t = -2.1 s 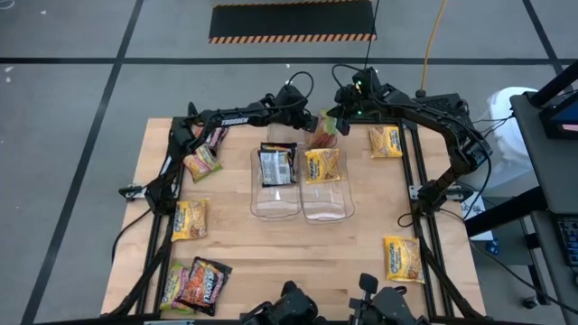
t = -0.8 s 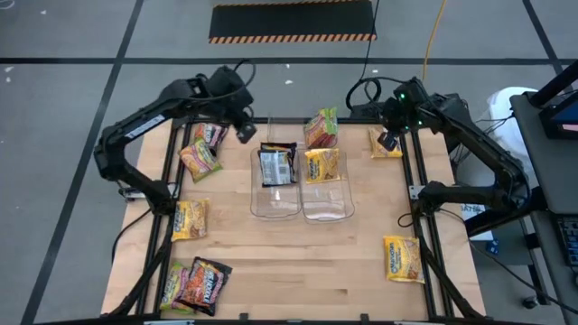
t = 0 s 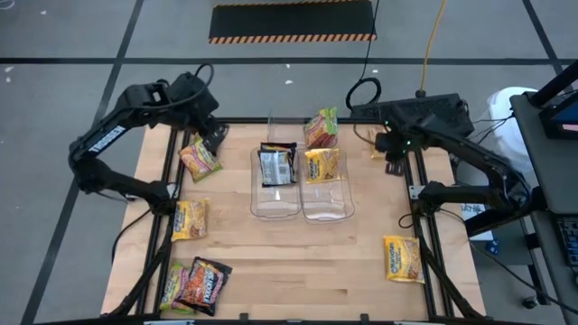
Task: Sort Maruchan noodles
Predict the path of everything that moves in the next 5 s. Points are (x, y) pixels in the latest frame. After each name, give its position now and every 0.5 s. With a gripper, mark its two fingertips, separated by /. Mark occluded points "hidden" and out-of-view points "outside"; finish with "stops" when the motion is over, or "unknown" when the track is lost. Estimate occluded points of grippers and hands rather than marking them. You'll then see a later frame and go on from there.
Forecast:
yellow Maruchan noodle packet: (386, 142) (386, 142) (386, 142) (386, 142) (385, 140) hidden hidden hidden (366, 131) (340, 155) (327, 169)
robot's right gripper: (386, 157)/(387, 152) (382, 160)/(382, 155) (379, 161)/(379, 155) (379, 157)/(380, 152) (375, 153)/(376, 151) (377, 149)/(377, 149) (380, 138)/(380, 138) (391, 125)/(391, 125) (379, 116)/(379, 116) (349, 137)/(349, 137) (330, 166)/(330, 166)

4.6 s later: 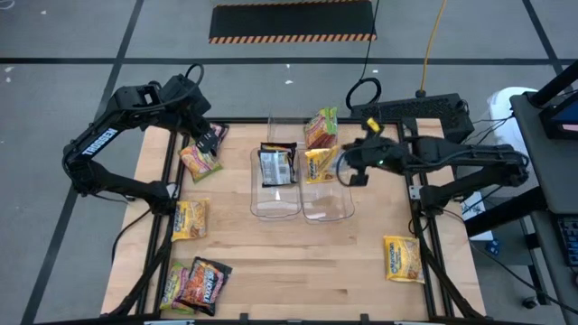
yellow Maruchan noodle packet: (332, 162) (325, 171) (321, 172) (322, 170) (322, 169) (323, 169) (324, 170) (322, 170) (320, 170) (320, 175) (320, 176)
robot's right gripper: (342, 147)/(342, 147) (329, 168)/(329, 168) (327, 172)/(327, 172) (325, 168)/(325, 168) (321, 161)/(321, 161) (325, 159)/(325, 159) (321, 155)/(321, 155) (317, 152)/(317, 152) (318, 150)/(318, 148) (314, 147)/(314, 144) (330, 135)/(330, 132)

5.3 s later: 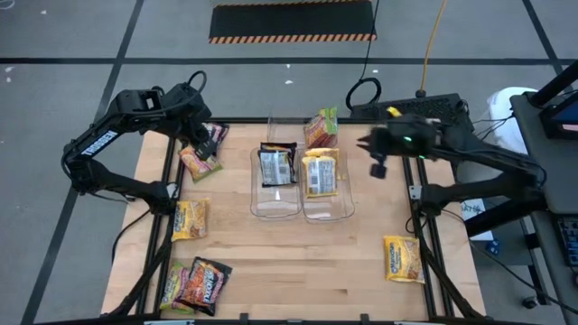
yellow Maruchan noodle packet: (404, 259) (404, 259) (404, 259) (404, 259) (404, 259) (404, 259) (404, 259) (404, 259) (402, 260) (391, 253) (380, 243)
robot's right gripper: (357, 144)/(357, 141) (391, 185)/(391, 182) (406, 215)/(406, 213) (397, 230)/(397, 228) (394, 235)/(393, 232) (391, 233)/(391, 230) (391, 238)/(391, 235) (389, 240)/(389, 237) (384, 242)/(384, 241) (374, 237)/(374, 237) (369, 219)/(369, 219)

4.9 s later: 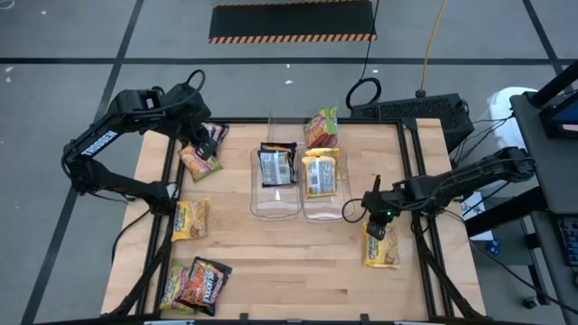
yellow Maruchan noodle packet: (381, 246) (377, 232) (372, 215) (368, 198) (364, 181) (356, 169) (336, 172) (330, 177) (324, 181) (321, 186) (320, 186)
robot's right gripper: (368, 225)/(368, 225) (374, 206)/(374, 206) (380, 196)/(380, 196) (378, 185)/(378, 185) (376, 172)/(376, 172) (365, 152)/(365, 152) (339, 167)/(339, 167) (329, 185)/(329, 185) (324, 175)/(324, 175) (316, 174)/(316, 174) (311, 168)/(311, 168)

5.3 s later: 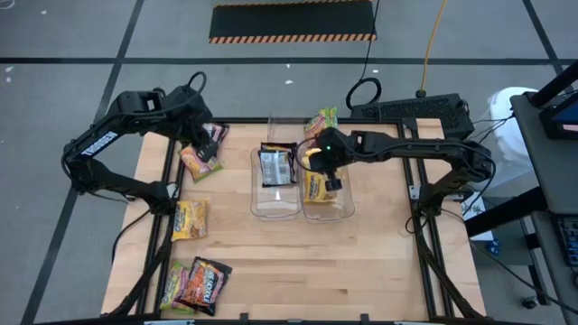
yellow Maruchan noodle packet: (319, 184) (322, 196) stops
robot's left gripper: (212, 141)/(212, 142) (213, 145)/(214, 145) (210, 148)/(210, 148) (214, 160)/(214, 160) (220, 161)/(221, 162) (227, 174)/(231, 178) (228, 192)/(232, 195) (233, 175)/(238, 178) (216, 163)/(221, 166) (208, 169)/(212, 171) (207, 167)/(211, 166)
robot's right gripper: (311, 168)/(311, 168) (309, 167)/(308, 165) (317, 156)/(317, 154) (339, 133)/(340, 131) (346, 130)/(346, 128) (346, 131)/(347, 129) stops

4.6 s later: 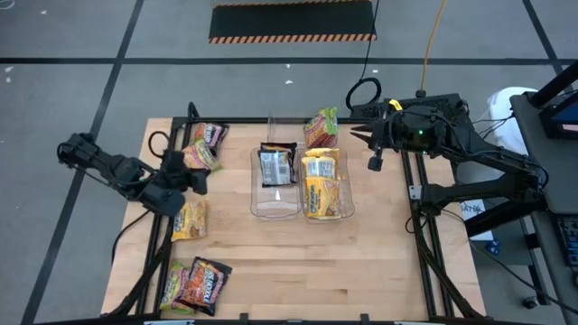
robot's left gripper: (207, 170)/(211, 171) (207, 166)/(211, 164) (197, 158)/(202, 155) (197, 149)/(202, 147) (193, 146)/(198, 146) (188, 147)/(193, 148) (197, 149)/(202, 150) (203, 141)/(208, 140) (204, 136)/(209, 135) (202, 141)/(208, 140) (184, 132)/(189, 131)

